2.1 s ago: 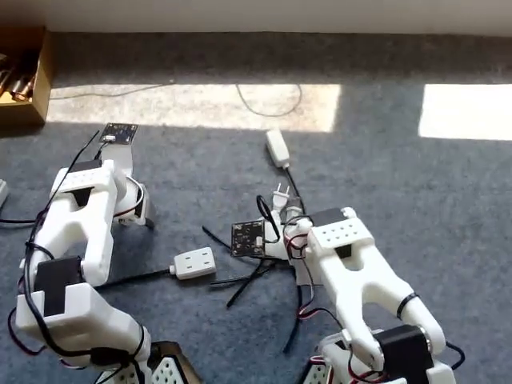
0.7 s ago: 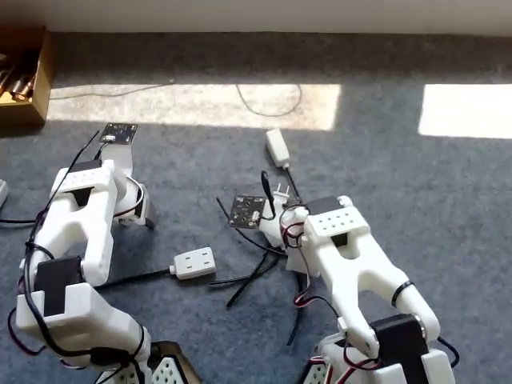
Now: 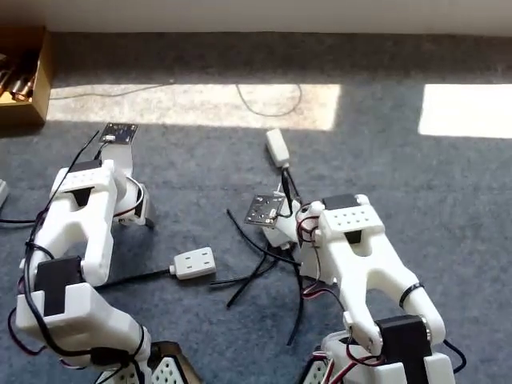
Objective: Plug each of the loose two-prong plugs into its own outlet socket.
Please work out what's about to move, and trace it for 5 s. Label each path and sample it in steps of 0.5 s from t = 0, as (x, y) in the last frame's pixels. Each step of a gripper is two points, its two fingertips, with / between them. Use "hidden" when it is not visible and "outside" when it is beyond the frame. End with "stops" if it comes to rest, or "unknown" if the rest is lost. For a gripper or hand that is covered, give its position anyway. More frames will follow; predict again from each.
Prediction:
white two-prong plug with black cord: (310, 266) (307, 264) (307, 268) (306, 274) (305, 273) (301, 255) (259, 197) (230, 199) (211, 213) (199, 221) (189, 220)
left gripper: (152, 227)/(142, 227) (152, 227)/(142, 227) (152, 227)/(142, 227) (152, 227)/(142, 227) (152, 227)/(142, 227) (152, 227)/(143, 226) (129, 176)/(112, 176) (167, 194)/(126, 188) (191, 223)/(143, 195) (200, 238)/(149, 194) (205, 232)/(146, 192)
right gripper: (314, 257)/(306, 273) (309, 256)/(301, 272) (309, 259)/(301, 274) (308, 264)/(299, 278) (308, 264)/(299, 278) (305, 248)/(295, 261) (265, 194)/(252, 202) (238, 187)/(220, 194) (221, 197)/(201, 206) (211, 208)/(193, 220) (227, 212)/(208, 229)

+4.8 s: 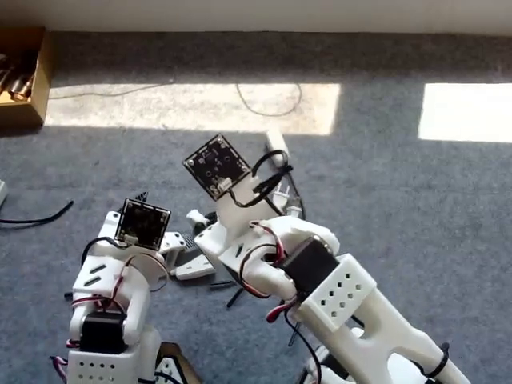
white two-prong plug with black cord: (196, 218) (179, 223) (198, 229) (198, 229) (198, 229) (198, 229) (198, 229) (198, 229) (198, 229) (198, 229) (206, 223)
left gripper: (198, 237)/(147, 192) (216, 226)/(143, 192) (192, 216)/(128, 202) (163, 222)/(108, 213) (159, 225)/(110, 228) (127, 214)/(85, 231) (123, 214)/(80, 235) stops
right gripper: (211, 214)/(196, 227) (250, 210)/(225, 231) (268, 216)/(235, 242) (374, 200)/(339, 206) (358, 218)/(326, 226) (277, 212)/(251, 233) (229, 186)/(208, 208) (217, 197)/(204, 221) (206, 214)/(199, 238) (205, 219)/(200, 238) (213, 216)/(209, 232)

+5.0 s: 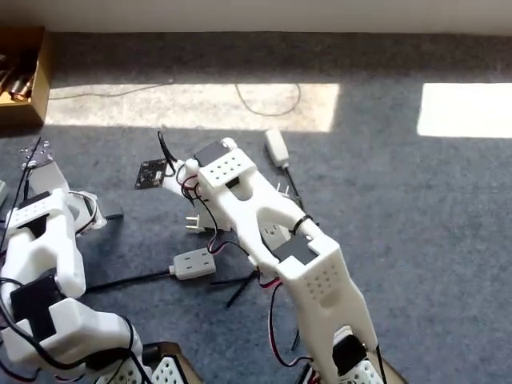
white two-prong plug with black cord: (206, 223) (202, 162) (219, 224) (225, 254) (225, 256) (217, 253) (216, 251) (219, 243) (225, 235) (220, 227) (205, 238)
white outlet socket with black cord: (273, 230) (241, 258) (233, 265) (230, 269) stops
left gripper: (123, 216)/(78, 237) (112, 195)/(61, 204) (175, 211)/(112, 198) (208, 236)/(142, 204) (215, 245)/(149, 206) (216, 245)/(154, 205) (218, 242)/(157, 201) (216, 228)/(147, 198) (182, 208)/(114, 200) (133, 182)/(67, 187) (79, 172)/(19, 196)
right gripper: (213, 216)/(209, 232) (210, 155)/(200, 169) (231, 219)/(221, 232) (237, 250)/(228, 264) (237, 252)/(227, 266) (227, 248)/(217, 263) (226, 244)/(216, 258) (231, 239)/(222, 253) (237, 230)/(227, 242) (226, 221)/(215, 233) (209, 231)/(196, 241)

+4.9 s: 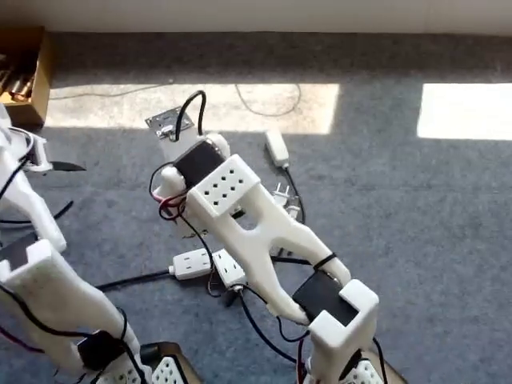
white two-prong plug with black cord: (205, 234) (204, 258) (206, 258) (207, 258) (208, 258) (212, 260) (228, 255) (276, 234) stops
left gripper: (86, 169)/(22, 192) (50, 186)/(4, 212) (55, 189)/(6, 213) (56, 189)/(6, 213) (56, 189)/(6, 213) (56, 189)/(6, 213) (56, 189)/(6, 213) (65, 191)/(15, 213) (110, 196)/(65, 210) (164, 234)/(139, 215) (203, 255)/(191, 214)
right gripper: (209, 226)/(196, 236) (210, 251)/(195, 261) (212, 251)/(197, 260) (214, 251)/(198, 259) (215, 251)/(200, 257) (219, 254)/(203, 260) (240, 248)/(222, 253) (316, 229)/(298, 238) (372, 259)/(358, 261) (379, 267)/(365, 269) (383, 273)/(370, 273)

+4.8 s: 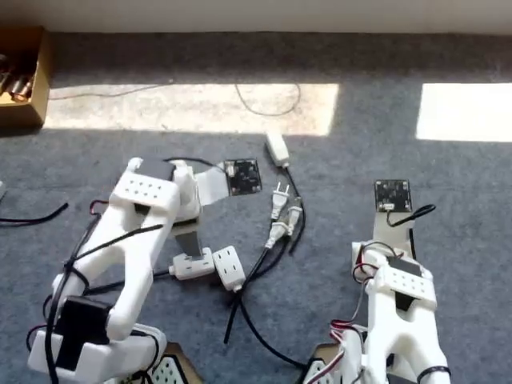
white two-prong plug with black cord: (276, 234) (276, 234) (276, 234) (276, 234) (276, 234) (275, 233) (272, 226) (268, 211) hidden hidden (280, 254)
left gripper: (196, 258)/(184, 218) (212, 252)/(202, 208) (229, 247)/(220, 198) (216, 278)/(213, 226) (244, 273)/(231, 230) (274, 252)/(256, 221) (275, 239)/(264, 219) (271, 210)/(267, 199) (251, 192)/(247, 182) (240, 229)/(236, 219) (283, 254)/(277, 237)
right gripper: (382, 272)/(370, 273) (383, 274)/(370, 274) (384, 275)/(371, 276) (384, 276)/(371, 277) (384, 276)/(372, 277) (385, 276)/(372, 277) (385, 276)/(372, 277) (385, 275)/(373, 276) (379, 267)/(365, 268) (379, 268)/(364, 268) (397, 282)/(384, 280)

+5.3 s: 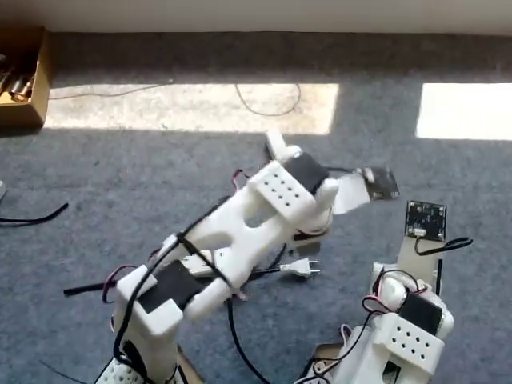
white two-prong plug with black cord: (298, 268) (298, 268) (298, 268) (298, 268) (298, 268) (297, 267) (293, 262) (293, 261) (292, 262) (292, 264) (281, 245)
left gripper: (302, 256)/(292, 230) (199, 216)/(173, 198) (137, 245)/(116, 238) (96, 270)/(83, 270) (96, 270)/(83, 270) (96, 270)/(83, 270) (96, 270)/(83, 270) (96, 270)/(83, 270) (96, 270)/(83, 270) (96, 270)/(83, 270) (99, 264)/(86, 263)
right gripper: (398, 280)/(385, 278) (373, 267)/(357, 271) (324, 261)/(303, 277) (302, 253)/(283, 274) (298, 263)/(286, 290) (293, 262)/(284, 288) (293, 255)/(285, 276) (293, 254)/(285, 270) (292, 255)/(284, 271) (292, 256)/(284, 272) (282, 238)/(273, 253)

